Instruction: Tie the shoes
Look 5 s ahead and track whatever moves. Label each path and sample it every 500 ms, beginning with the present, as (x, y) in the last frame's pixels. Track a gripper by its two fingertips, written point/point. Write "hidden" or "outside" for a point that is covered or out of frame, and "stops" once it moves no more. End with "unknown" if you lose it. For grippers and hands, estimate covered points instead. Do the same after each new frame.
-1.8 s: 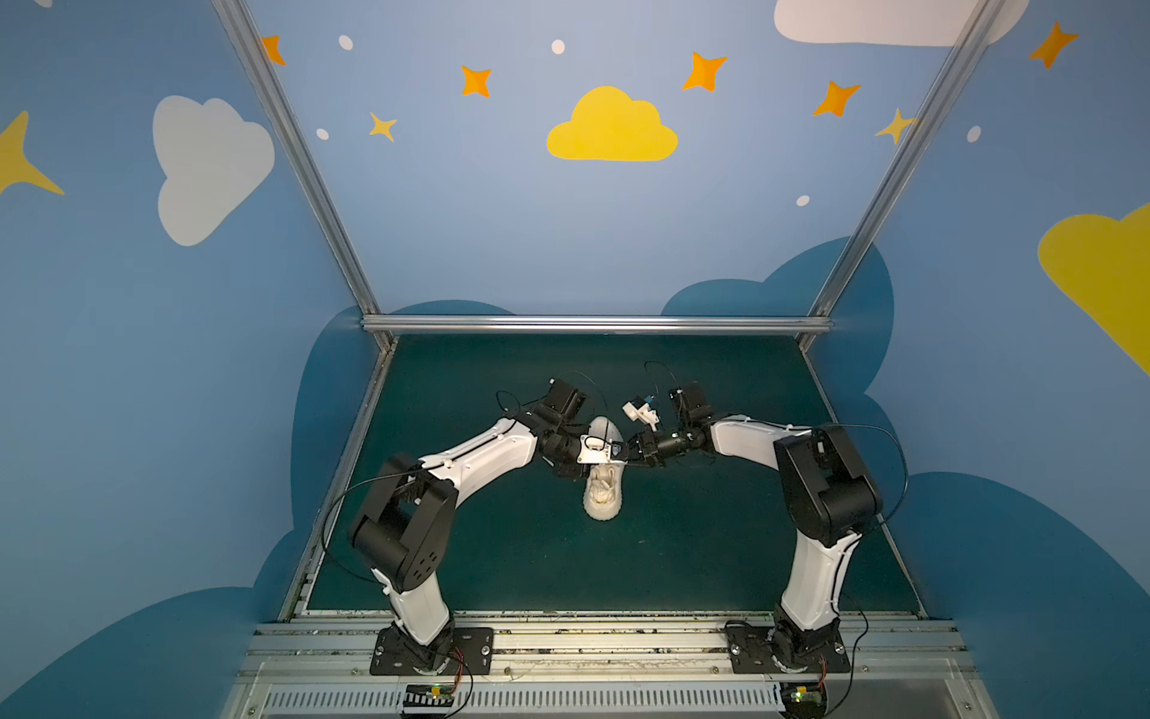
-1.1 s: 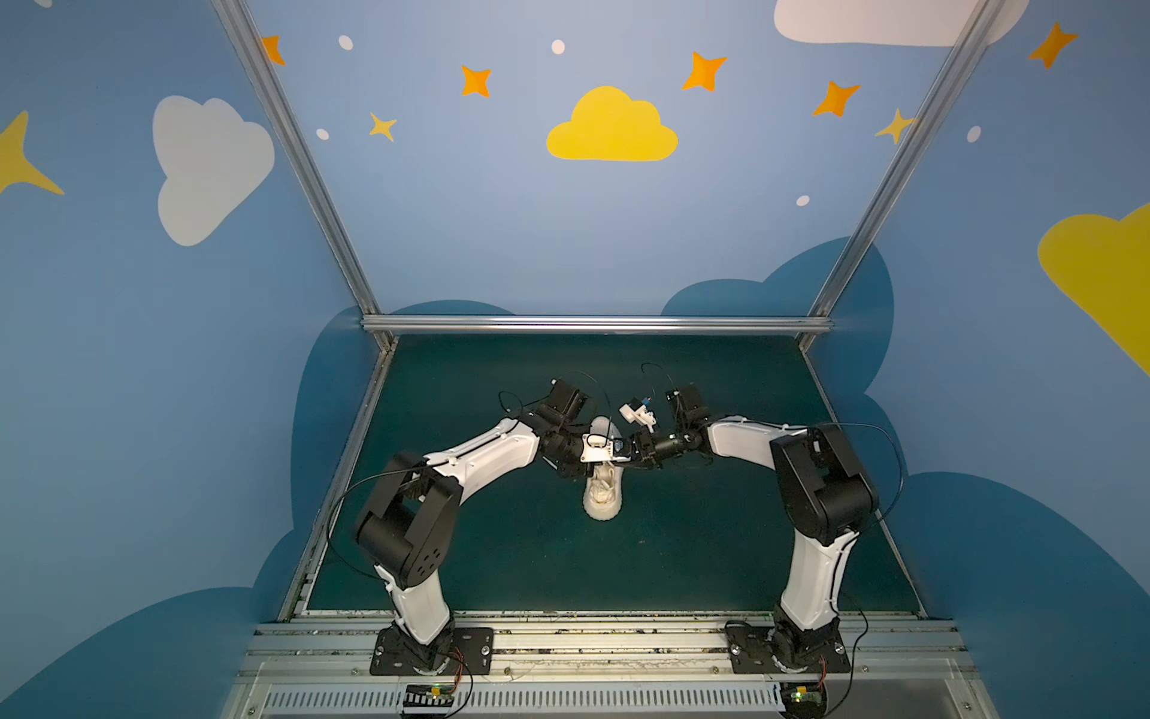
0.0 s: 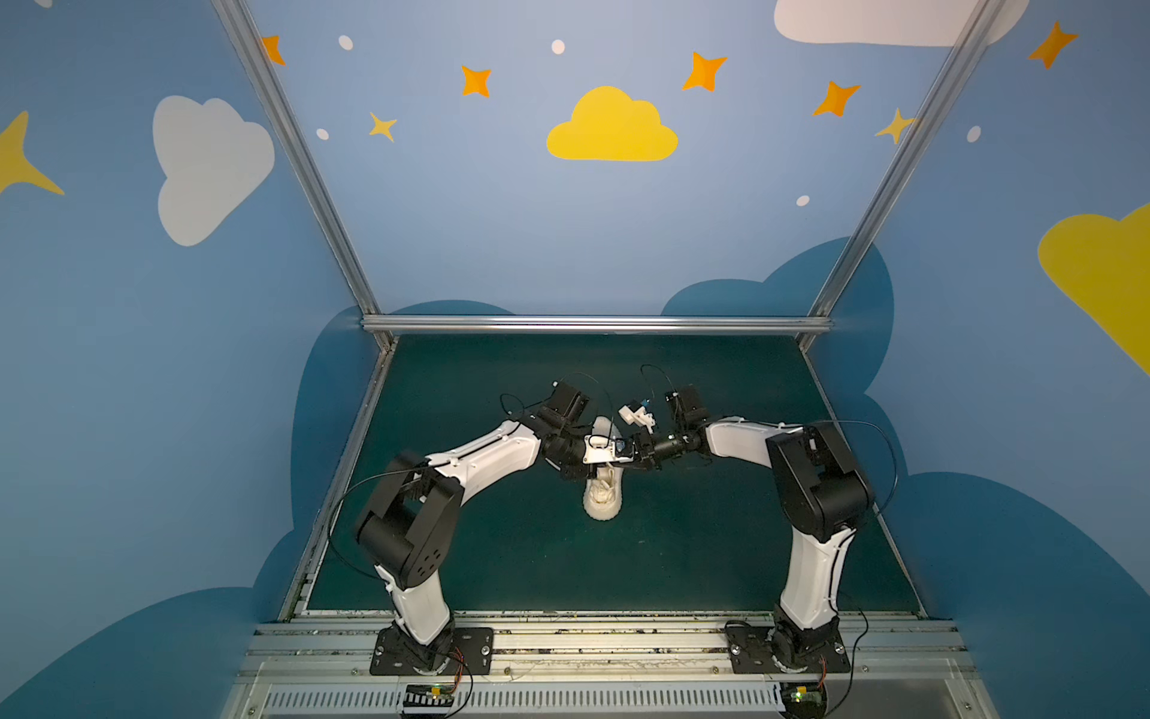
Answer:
left gripper: (606, 466)/(600, 469) (606, 466)/(600, 469) (602, 464)/(597, 469) (596, 446)/(589, 455) (603, 427)/(595, 439) (609, 429)/(601, 440) (614, 438)/(607, 448) (619, 447)/(611, 455) stops

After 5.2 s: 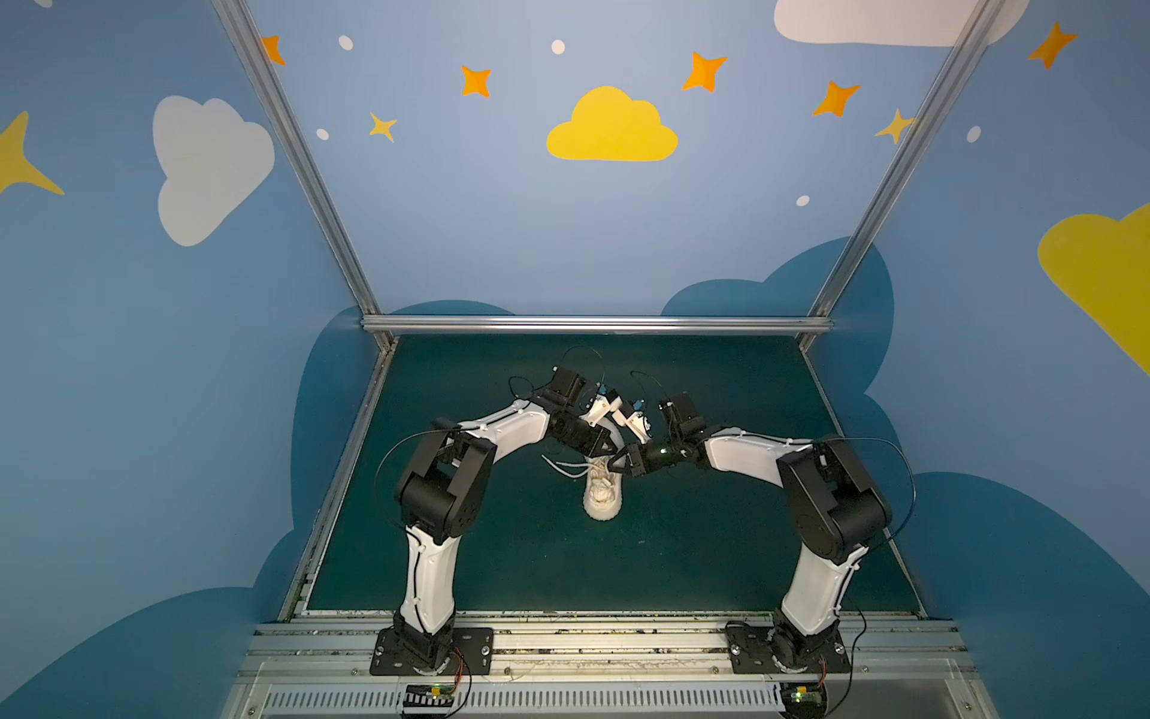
left gripper: (618, 451)/(616, 455) (613, 440)/(611, 444) (613, 439)/(611, 442) (612, 438)/(611, 442) (609, 435)/(608, 439) (603, 429)/(601, 433) (601, 428)/(599, 432) (599, 427)/(598, 431) (597, 426)/(595, 429) stops
right gripper: (609, 464)/(611, 469) (607, 464)/(609, 469) (611, 462)/(613, 467) (616, 463)/(618, 468) (625, 469)/(626, 472) (630, 475)/(631, 479) (633, 479)/(635, 482) stops

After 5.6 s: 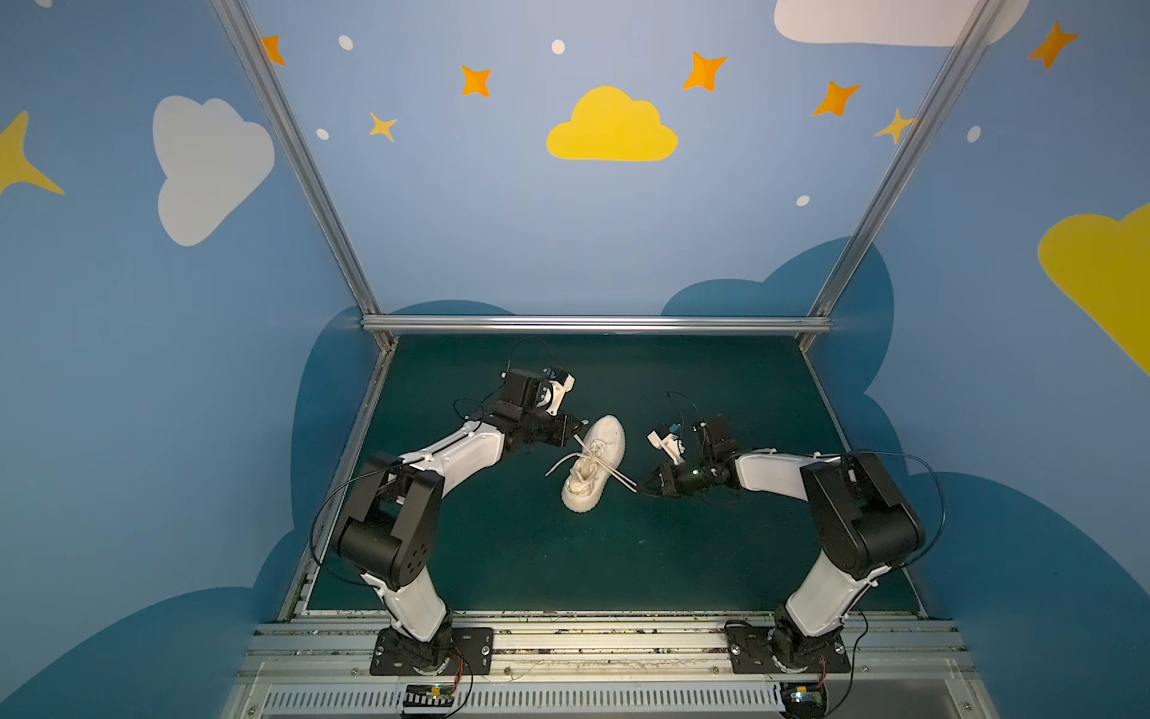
left gripper: (586, 422)/(584, 426) (585, 421)/(583, 425) (588, 422)/(585, 428) (594, 427)/(589, 439) (582, 436)/(579, 450) (581, 448)/(576, 462) (582, 451)/(577, 464) (581, 450)/(578, 459) (576, 447)/(575, 452) (567, 446)/(567, 449) (558, 446)/(558, 449)
right gripper: (638, 485)/(640, 489) (637, 485)/(639, 489) (634, 481)/(636, 486) (628, 468)/(632, 479) (620, 458)/(625, 469) (608, 445)/(614, 456) (600, 445)/(605, 456) (591, 447)/(597, 457) (585, 449)/(590, 457) stops

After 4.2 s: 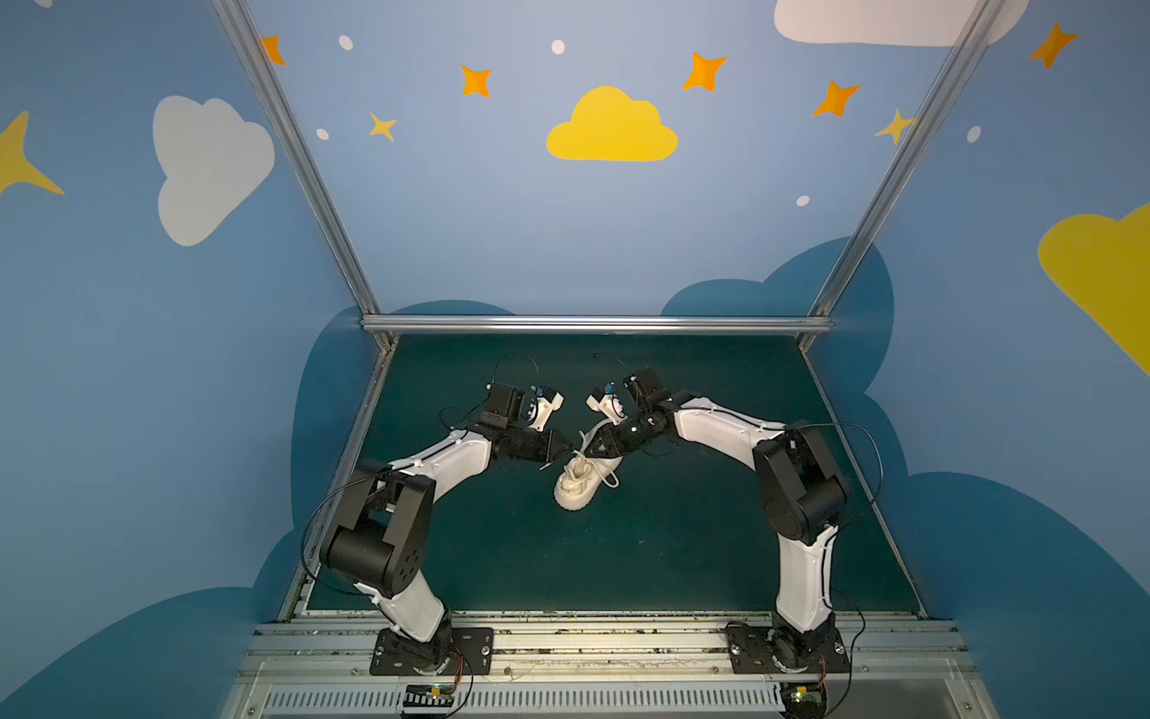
left gripper: (573, 446)/(573, 449) (563, 446)/(563, 449) (554, 446)/(554, 449) (544, 451)/(544, 455) (547, 460)/(546, 468) (545, 456)/(541, 468) (552, 452)/(543, 463) (553, 470)/(544, 478) (553, 485)/(543, 490) (557, 488)/(548, 493) (571, 490)/(562, 495)
right gripper: (584, 449)/(588, 457) (582, 450)/(586, 457) (581, 451)/(585, 457) (580, 451)/(584, 457) (582, 453)/(585, 458) (586, 443)/(592, 451) (600, 438)/(606, 447) (607, 438)/(611, 446) (611, 441)/(615, 448) stops

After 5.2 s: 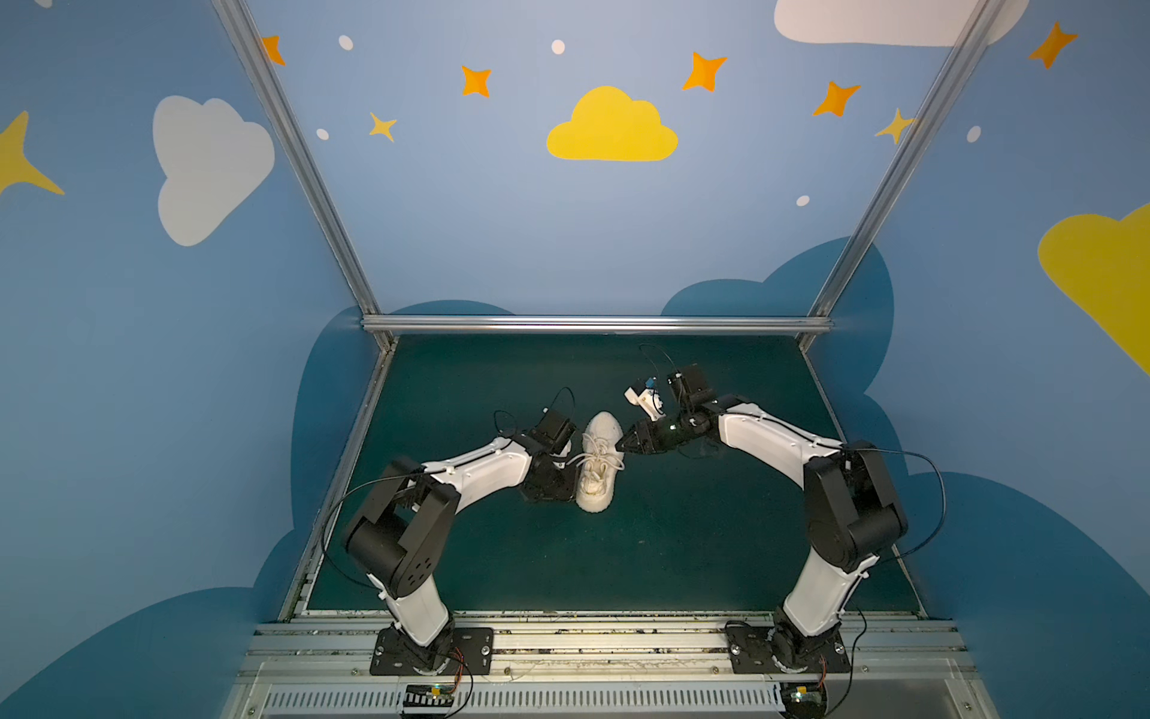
left gripper: (577, 491)/(568, 496) (580, 493)/(571, 498) (561, 482)/(552, 489) (568, 477)/(558, 485) (574, 472)/(564, 482) (579, 471)/(569, 481) (578, 474)/(568, 484) (573, 471)/(566, 480) (572, 466)/(569, 471) (578, 457)/(575, 461) (585, 448)/(581, 451)
right gripper: (616, 444)/(618, 449) (616, 444)/(618, 449) (618, 442)/(620, 449) (618, 440)/(621, 447) (618, 438)/(621, 445) (613, 434)/(617, 442) (601, 430)/(607, 439) (589, 434)/(597, 443) stops

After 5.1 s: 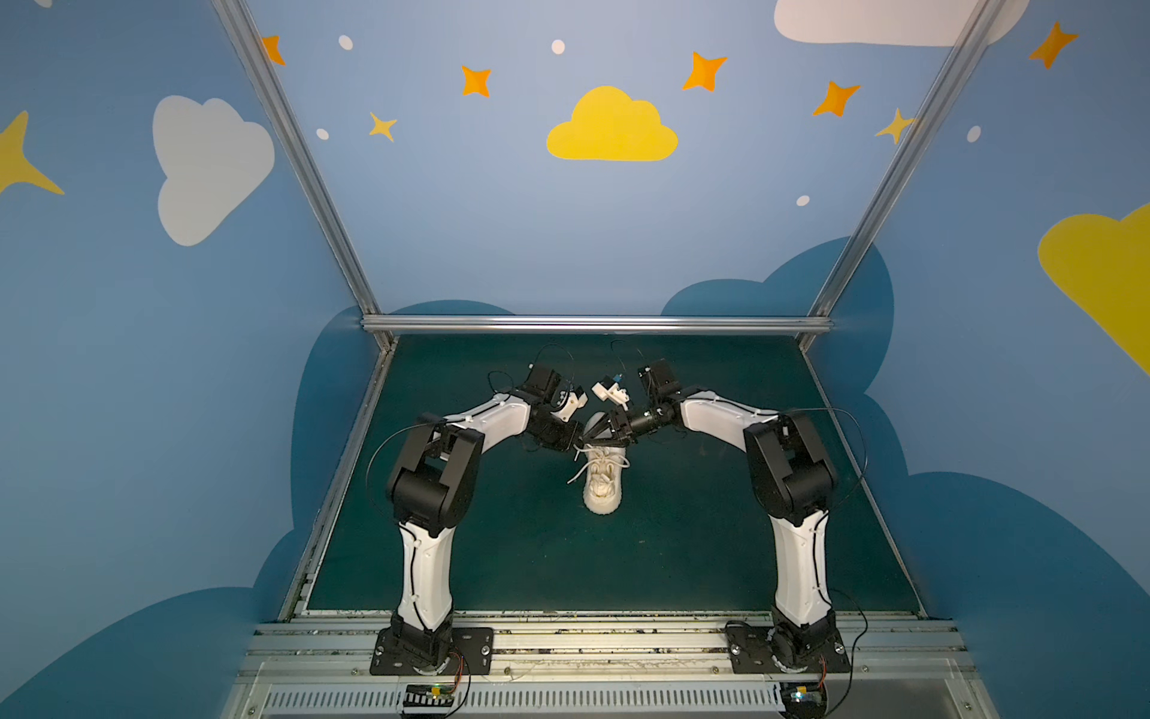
left gripper: (586, 446)/(582, 449) (588, 437)/(584, 440) (589, 435)/(586, 439) (591, 433)/(586, 439) (579, 427)/(574, 435) (566, 421)/(562, 431) (582, 446)/(580, 462) (598, 435)/(597, 448) (594, 435)/(594, 442) stops
right gripper: (582, 437)/(591, 446) (589, 435)/(597, 444) (598, 424)/(604, 435) (595, 424)/(600, 433) (597, 428)/(600, 435) (598, 431)/(600, 437) (598, 431)/(600, 437) (602, 431)/(604, 437) (610, 434)/(611, 438) (623, 432)/(625, 436) (631, 431)/(632, 435)

